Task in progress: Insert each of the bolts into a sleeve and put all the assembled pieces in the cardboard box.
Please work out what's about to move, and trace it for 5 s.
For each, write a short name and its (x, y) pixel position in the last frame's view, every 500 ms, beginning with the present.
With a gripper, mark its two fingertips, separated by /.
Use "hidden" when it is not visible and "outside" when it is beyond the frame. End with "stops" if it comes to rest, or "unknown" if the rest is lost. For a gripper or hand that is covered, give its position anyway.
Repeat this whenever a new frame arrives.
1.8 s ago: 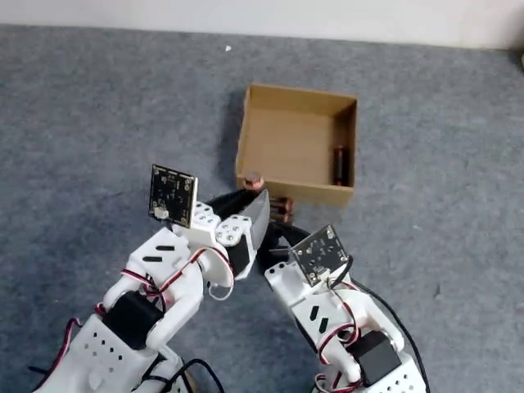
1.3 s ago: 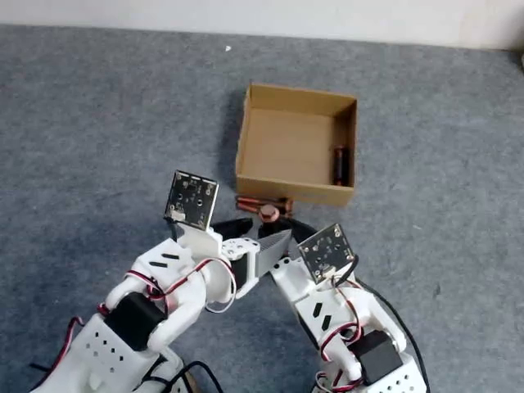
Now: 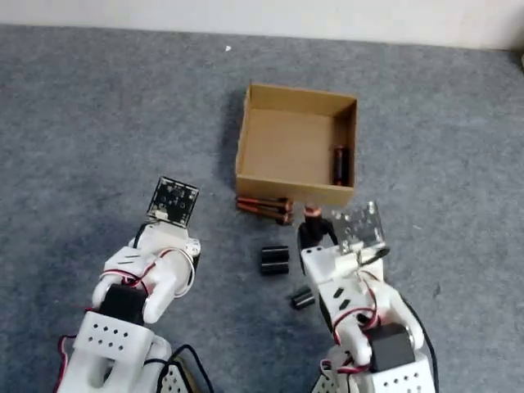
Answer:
copper bolt: (312, 223) (313, 192) (323, 161) (322, 150) (325, 157) (326, 159) hidden (326, 160) stops
black sleeve: (313, 224) (312, 186) (322, 151) hidden (327, 151) hidden hidden (327, 151) stops
left gripper: (178, 235)/(196, 242) (159, 233)/(176, 237) (158, 233)/(175, 237) (156, 232)/(174, 236) (147, 232)/(165, 235) (138, 231)/(157, 234) stops
right gripper: (302, 227)/(323, 222) (302, 193)/(323, 188) (313, 156)/(332, 153) (313, 144)/(332, 142) (316, 150)/(337, 149) (308, 156)/(338, 153) (309, 198)/(340, 192) (313, 255)/(343, 250) (295, 286)/(324, 280) (294, 296)/(321, 294) (296, 293)/(318, 293)

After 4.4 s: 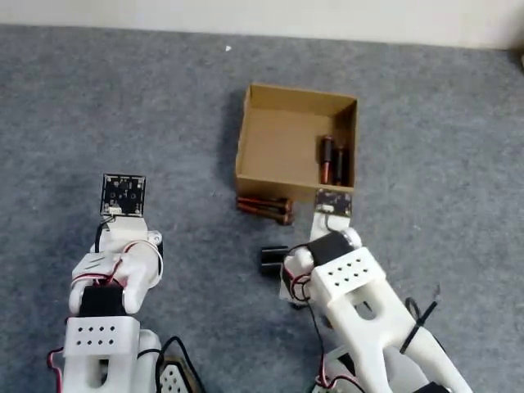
copper bolt: (337, 298) hidden hidden hidden hidden (341, 299) (341, 299) (341, 299) (341, 299) (341, 299) (325, 285)
black sleeve: (306, 298) hidden hidden hidden (326, 227) (373, 227) (407, 231) (434, 237) stops
left gripper: (135, 231)/(154, 233) (135, 231)/(154, 233) (135, 231)/(154, 233) (135, 231)/(154, 233) (142, 231)/(160, 235) (175, 232)/(193, 241) (224, 233)/(241, 246) (278, 237)/(296, 253) (315, 259)/(339, 265) (326, 283)/(345, 286) (314, 270)/(330, 272)
right gripper: (293, 297)/(322, 294) (295, 294)/(319, 293) (298, 285)/(317, 286) (303, 256)/(322, 255) (315, 232)/(336, 231) (362, 230)/(382, 233) (395, 233)/(415, 239) (423, 237)/(441, 246) stops

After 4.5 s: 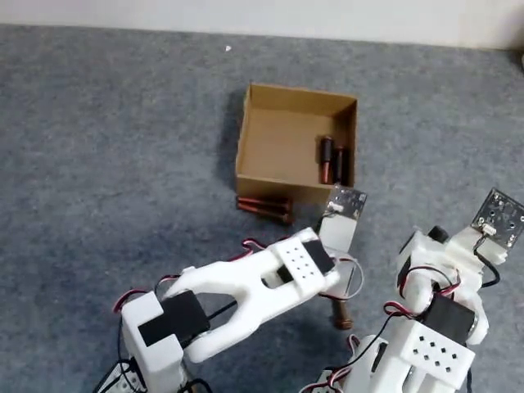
copper bolt: (341, 299) (325, 285) (309, 271) (249, 243) (209, 231) (203, 230) (203, 230) (203, 230) (203, 230) (204, 225) (205, 218)
black sleeve: (436, 237) (436, 237) (436, 237) (436, 237) (436, 237) (436, 237) (436, 237) (436, 237) (438, 233) (440, 231) (430, 229)
left gripper: (326, 283)/(345, 286) (314, 270)/(330, 272) (303, 256)/(316, 257) (238, 233)/(249, 228) (191, 223)/(200, 215) (166, 213)/(186, 203) (159, 202)/(176, 207) (160, 195)/(170, 217) (185, 206)/(186, 229) (202, 213)/(199, 232) (196, 209)/(197, 220)
right gripper: (424, 237)/(443, 246) (424, 237)/(443, 246) (424, 237)/(443, 246) (424, 237)/(443, 246) (424, 237)/(443, 246) (424, 237)/(443, 246) (424, 237)/(443, 246) (424, 236)/(443, 246) (426, 231)/(446, 242) (427, 228)/(447, 240) (417, 227)/(438, 237)

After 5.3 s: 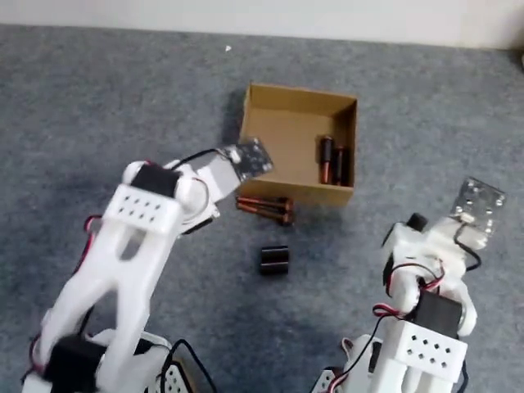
copper bolt: hidden hidden (183, 188) (182, 178) (215, 181) (236, 188) (241, 195) (245, 211) (253, 224) (272, 217) (291, 213)
black sleeve: (415, 225) (381, 216) (337, 217) (282, 216) (247, 224) (248, 224) (251, 224) (250, 226) (253, 226) (272, 220) (291, 216)
left gripper: (182, 203)/(188, 214) (174, 199)/(187, 203) (176, 182)/(193, 182) (175, 172)/(194, 168) (209, 179)/(229, 177) (229, 185)/(249, 183) (234, 192)/(252, 189) (235, 204)/(257, 208) (230, 214)/(256, 225) (204, 214)/(228, 222) (181, 215)/(204, 221)
right gripper: (402, 224)/(423, 233) (368, 216)/(390, 223) (326, 219)/(347, 219) (272, 221)/(292, 214) (238, 228)/(257, 218) (239, 228)/(258, 218) (242, 227)/(261, 215) (242, 230)/(262, 218) (246, 231)/(267, 220) (263, 222)/(286, 213) (281, 216)/(304, 209)

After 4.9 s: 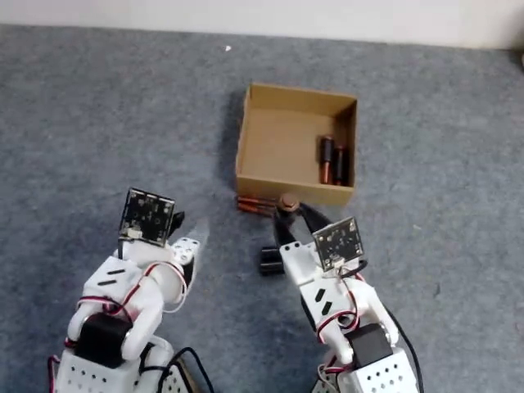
black sleeve: (327, 151) (327, 151) (327, 151) (327, 151) (325, 155) (322, 162) hidden (322, 162) stops
copper bolt: (287, 212) (308, 217) (318, 207) (329, 166) (321, 152) (299, 154) (255, 158) stops
black sleeve: (287, 214) (308, 220) (318, 210) (329, 163) (321, 145) (299, 146) (254, 152) stops
left gripper: (183, 213)/(206, 219) (175, 223)/(196, 228) (153, 213)/(172, 221) stops
right gripper: (277, 215)/(300, 207) (297, 219)/(320, 214) (307, 209)/(329, 205) (318, 168)/(339, 164) (324, 150)/(347, 148) (325, 151)/(352, 148) (296, 201)/(323, 193) (261, 254)/(287, 241) (263, 257)/(285, 243) stops

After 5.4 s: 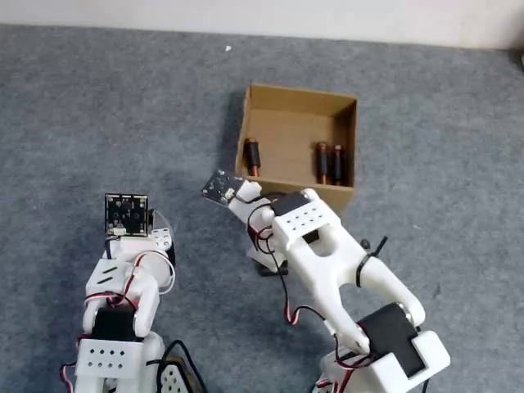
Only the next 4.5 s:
black sleeve: hidden hidden hidden hidden (297, 217) (323, 221) (350, 217) (377, 212) (393, 213) (393, 213)
black sleeve: (275, 268) (278, 294) stops
left gripper: (151, 210)/(170, 219) (151, 210)/(170, 219) (151, 210)/(170, 219) (151, 210)/(170, 219) (149, 212)/(168, 220) (150, 218)/(168, 227) (154, 220)/(170, 233) (181, 228)/(194, 245) (222, 218)/(231, 239) (250, 206)/(257, 228)
right gripper: (263, 263)/(283, 247) (269, 267)/(287, 251) (269, 264)/(285, 251) (273, 255)/(290, 244) (285, 228)/(305, 221) (312, 225)/(333, 223) (339, 218)/(360, 220) (365, 211)/(387, 217) (381, 210)/(402, 219) (381, 210)/(402, 219)

